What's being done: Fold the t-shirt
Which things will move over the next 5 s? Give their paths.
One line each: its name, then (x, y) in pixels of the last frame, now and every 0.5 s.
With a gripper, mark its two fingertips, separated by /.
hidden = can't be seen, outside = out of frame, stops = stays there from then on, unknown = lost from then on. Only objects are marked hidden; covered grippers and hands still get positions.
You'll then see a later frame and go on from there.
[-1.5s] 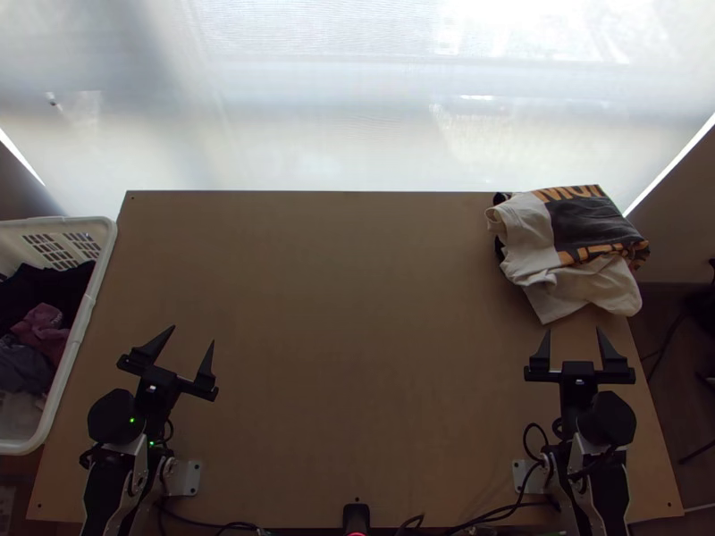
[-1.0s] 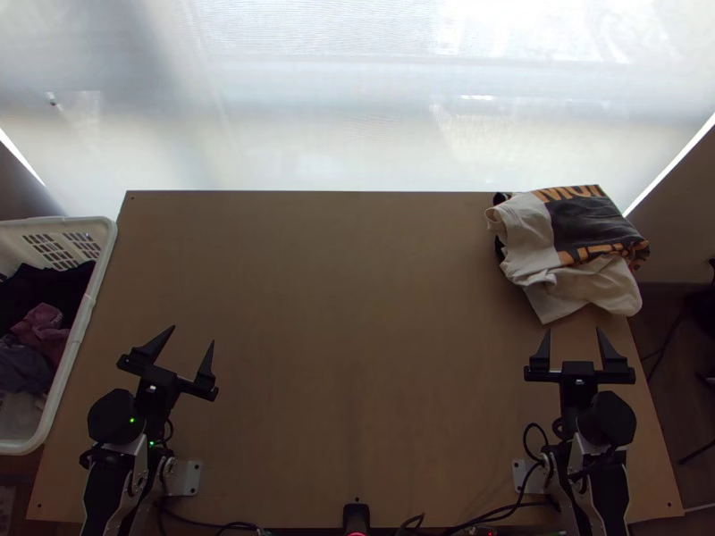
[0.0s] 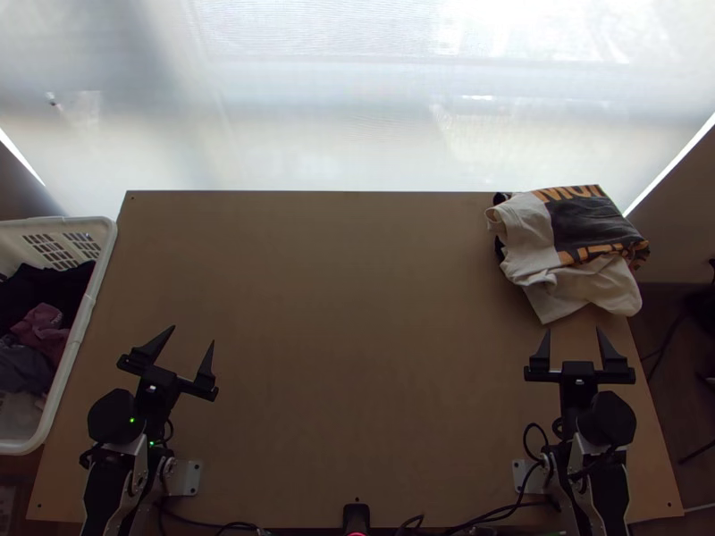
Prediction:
robot's left gripper: (181, 330)/(221, 347) (183, 330)/(222, 347) (193, 331)/(231, 352) (198, 332)/(235, 354) (181, 323)/(222, 341) (54, 307)/(110, 299) outside/(25, 323) outside/(30, 337) (16, 337)/(48, 319) (29, 331)/(62, 316) (46, 326)/(49, 325)
robot's right gripper: (544, 328)/(595, 326) (544, 328)/(595, 326) (527, 331)/(576, 323) (520, 333)/(568, 323) (517, 331)/(565, 321) (536, 285)/(590, 275) (529, 253)/(584, 243) (530, 243)/(588, 227) (526, 252)/(584, 231) (508, 250)/(564, 227) (495, 241)/(550, 217)

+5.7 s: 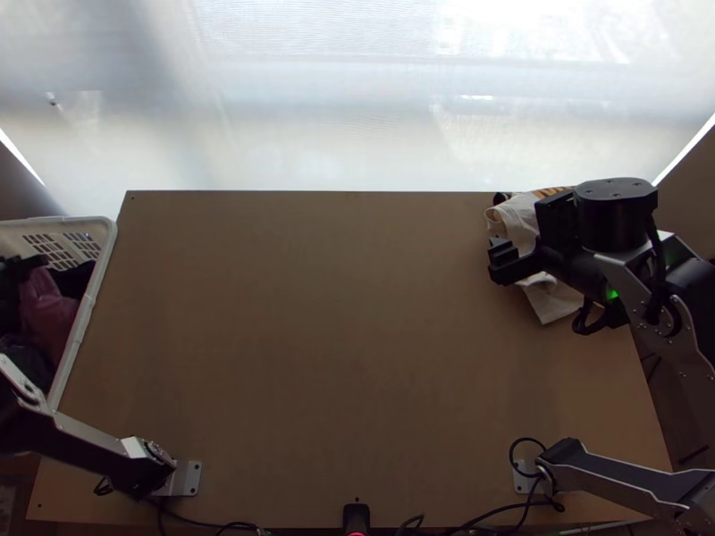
purple t-shirt: (47, 316) (179, 318) (290, 323) (313, 335) (336, 347) stops
robot's left gripper: (36, 269)/(36, 269) (183, 231)/(183, 231) (389, 305)/(389, 305) (476, 320)/(500, 370) (325, 304)/(347, 349) (239, 331)/(259, 374) (228, 346)/(243, 389) (214, 335)/(231, 376) (208, 338)/(227, 377) (206, 341)/(225, 380) (212, 354)/(226, 394)
robot's right gripper: (482, 242)/(534, 218) (495, 273)/(544, 254) (559, 334)/(613, 324) (574, 360)/(629, 358) (508, 389)/(549, 372) (484, 409)/(505, 368) (469, 419)/(476, 373) (437, 442)/(440, 396) (418, 454)/(423, 409) (409, 441)/(414, 407) (411, 423)/(411, 422)

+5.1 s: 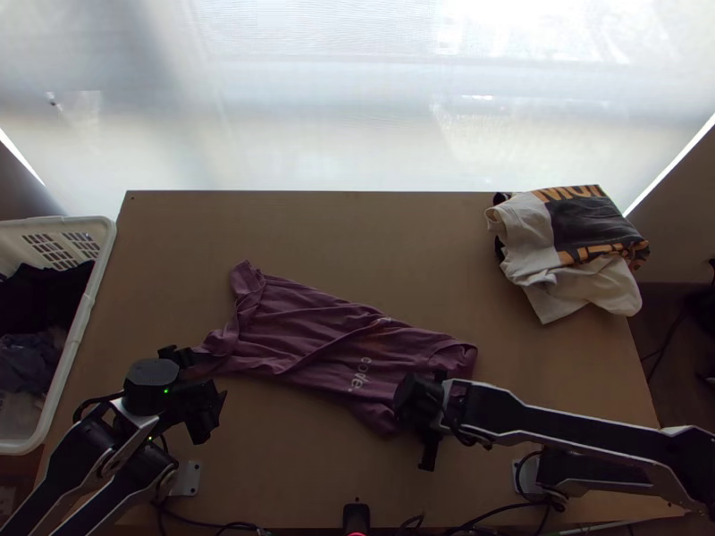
robot's left gripper: (212, 355)/(226, 395) (214, 356)/(226, 396) (232, 350)/(243, 390) (270, 374)/(270, 415) (275, 371)/(275, 405) (270, 365)/(271, 376) (242, 366)/(242, 366) (178, 323)/(178, 323) (157, 289)/(157, 289) (184, 289)/(184, 289) (183, 263)/(183, 263)
robot's right gripper: (411, 422)/(412, 421) (416, 423)/(416, 422) (454, 393)/(454, 392) (460, 382)/(460, 381) (457, 377)/(457, 377) (457, 378)/(457, 377) (459, 376)/(460, 376) (472, 352)/(472, 351) (499, 330)/(500, 330) (486, 341)/(486, 341) (506, 316)/(507, 316)

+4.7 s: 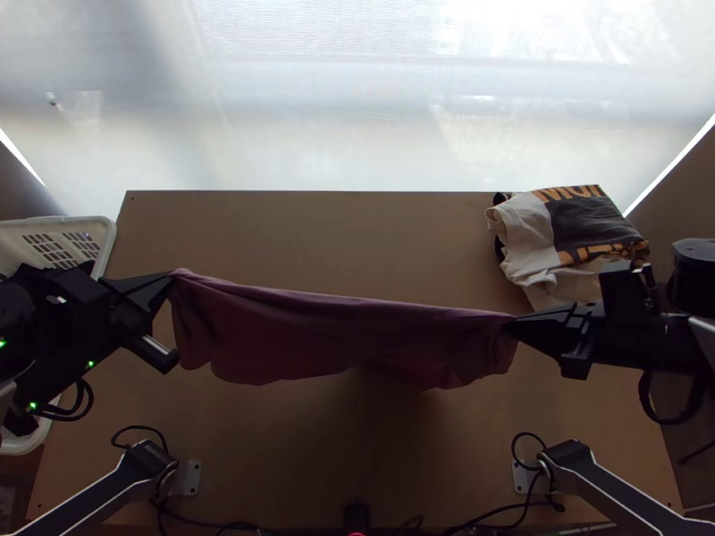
purple t-shirt: (338, 336) (341, 341) (352, 400) (355, 377) (351, 315) (355, 290) (359, 267) (362, 260) stops
robot's left gripper: (183, 272)/(183, 272) (179, 283)/(179, 283) (219, 327)/(219, 328) (226, 296)/(226, 296) (216, 232)/(216, 232) (257, 207)/(257, 207) (261, 179)/(261, 179) (264, 195)/(291, 211) (255, 211)/(279, 241) (265, 277)/(273, 313) (255, 270)/(267, 303)
robot's right gripper: (494, 326)/(494, 325) (506, 345)/(506, 345) (495, 379)/(495, 378) (476, 344)/(476, 344) (463, 241)/(463, 241) (454, 212)/(454, 212) (460, 185)/(460, 185) (434, 213)/(463, 207) (425, 268)/(455, 246) (445, 342)/(462, 304) (446, 346)/(460, 312)

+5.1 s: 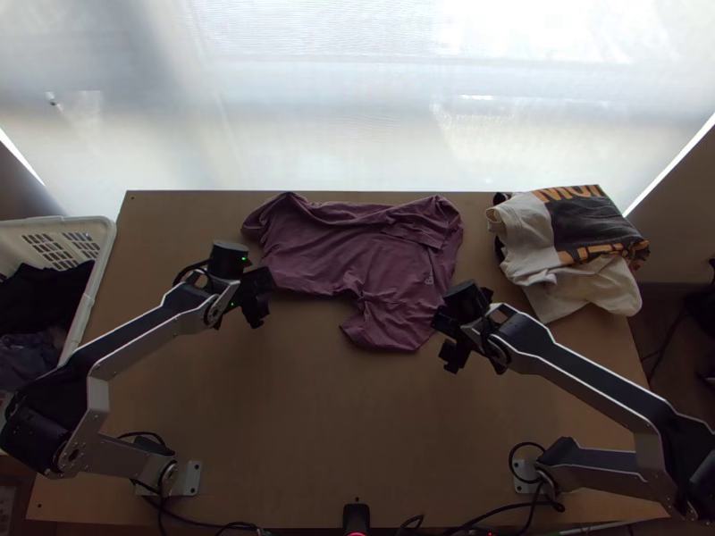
purple t-shirt: (363, 261) (363, 261) (363, 261) (363, 261) (364, 261) (364, 262) (362, 279) (357, 307) stops
robot's left gripper: (252, 267)/(265, 299) (245, 258)/(263, 289) (249, 264)/(269, 293) (246, 278)/(273, 299) (256, 281)/(285, 295) (274, 289)/(280, 292) (257, 282)/(257, 282) (264, 335)/(264, 335) (284, 347)/(299, 371) (261, 357)/(283, 389) (262, 356)/(286, 385)
robot's right gripper: (445, 342)/(459, 309) (435, 328)/(448, 302) (435, 315)/(436, 313) (441, 310)/(441, 310) (444, 304)/(444, 304) (446, 302)/(446, 302) (463, 314)/(463, 314) (472, 339)/(472, 339) (464, 336)/(464, 336) stops

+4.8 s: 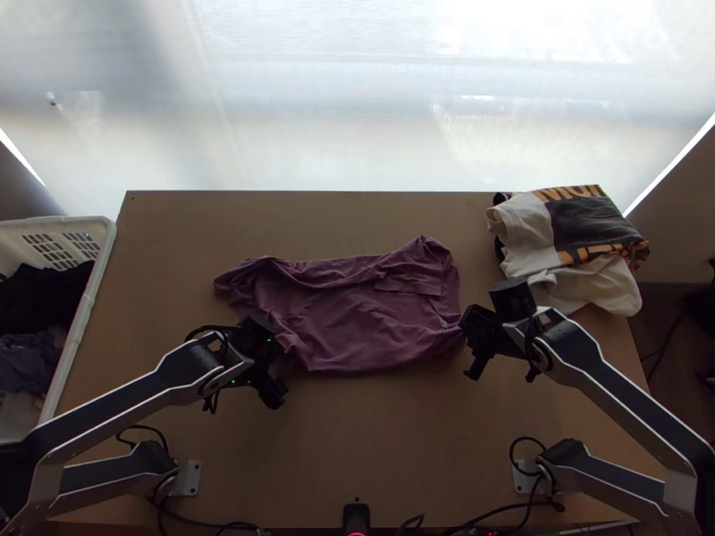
purple t-shirt: (355, 310) (355, 310) (355, 310) (355, 310) (350, 317) (343, 352) (326, 390) (321, 385) (335, 348) (343, 299) (344, 286)
robot's left gripper: (259, 357)/(282, 386) (266, 356)/(291, 383) (277, 364)/(288, 374) (270, 367)/(270, 367) (238, 365)/(238, 365) (196, 364)/(196, 364) (124, 352)/(124, 352) (102, 344)/(102, 344) (134, 270)/(134, 270) (197, 210)/(197, 210) (217, 195)/(217, 195)
robot's right gripper: (463, 333)/(463, 333) (464, 334)/(464, 334) (466, 333)/(466, 333) (466, 334)/(466, 334) (467, 353)/(467, 353) (478, 368)/(478, 368) (512, 366)/(512, 365) (541, 368)/(541, 368) (556, 295)/(556, 295) (472, 209)/(473, 209) (451, 202)/(452, 202)

